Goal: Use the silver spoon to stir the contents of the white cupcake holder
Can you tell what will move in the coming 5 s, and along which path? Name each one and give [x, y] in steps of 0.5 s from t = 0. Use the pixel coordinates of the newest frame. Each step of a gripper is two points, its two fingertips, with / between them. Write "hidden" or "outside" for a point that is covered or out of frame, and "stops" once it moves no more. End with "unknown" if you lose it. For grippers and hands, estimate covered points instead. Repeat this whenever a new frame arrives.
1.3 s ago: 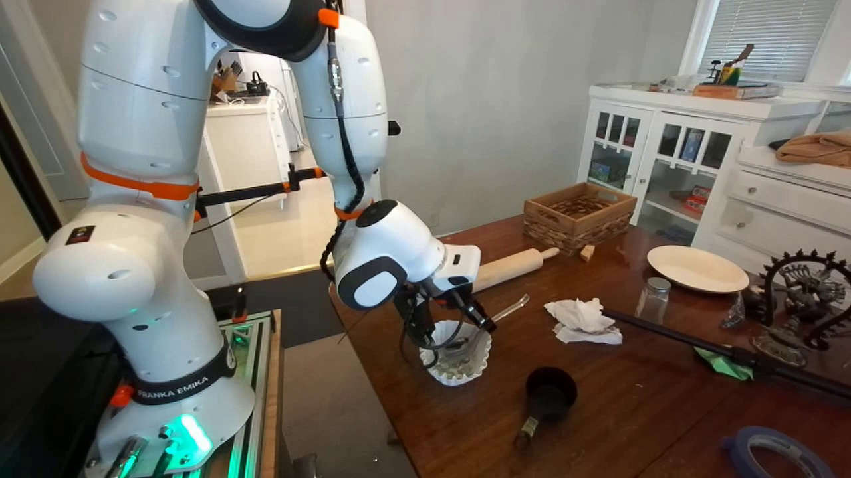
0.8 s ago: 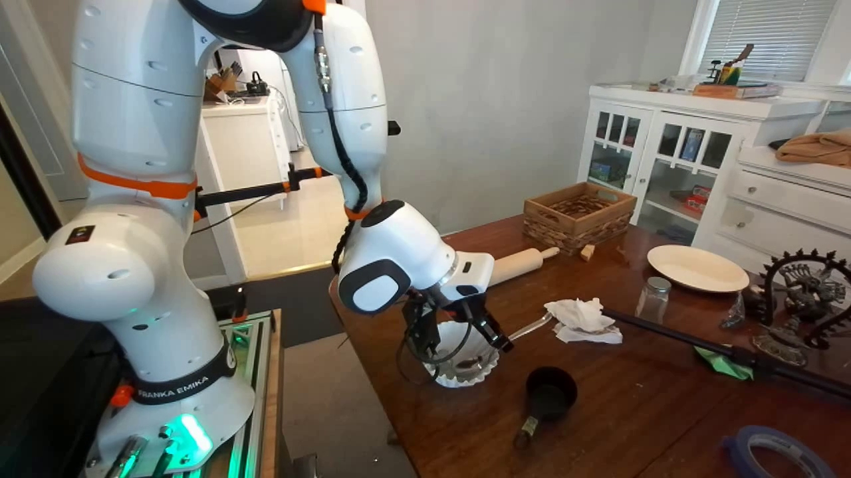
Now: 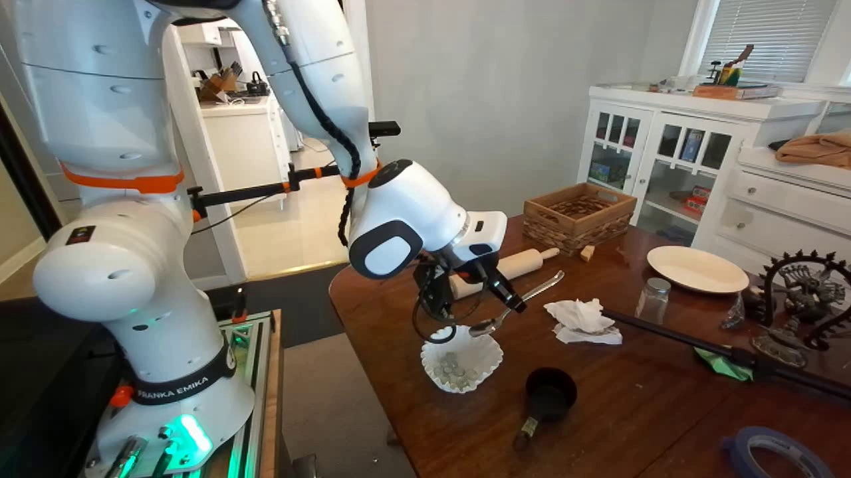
silver spoon: [513, 307] [491, 286] [479, 320] [469, 345] [459, 370] [469, 424] [481, 450] [476, 450] hidden hidden hidden
gripper: [521, 308]/[518, 304] [498, 287]/[496, 283] [483, 325]/[482, 319] [471, 355]/[470, 348] [456, 375]/[455, 367] [448, 444]/[449, 434] [467, 459]/[467, 448] [479, 473]/[479, 462] outside outside outside

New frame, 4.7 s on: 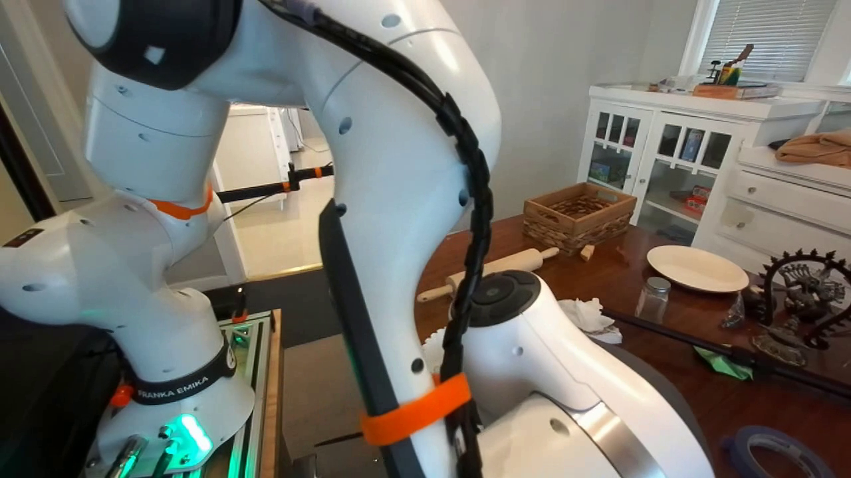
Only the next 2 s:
gripper: outside outside outside outside/[533, 424] [492, 397]/[487, 347]

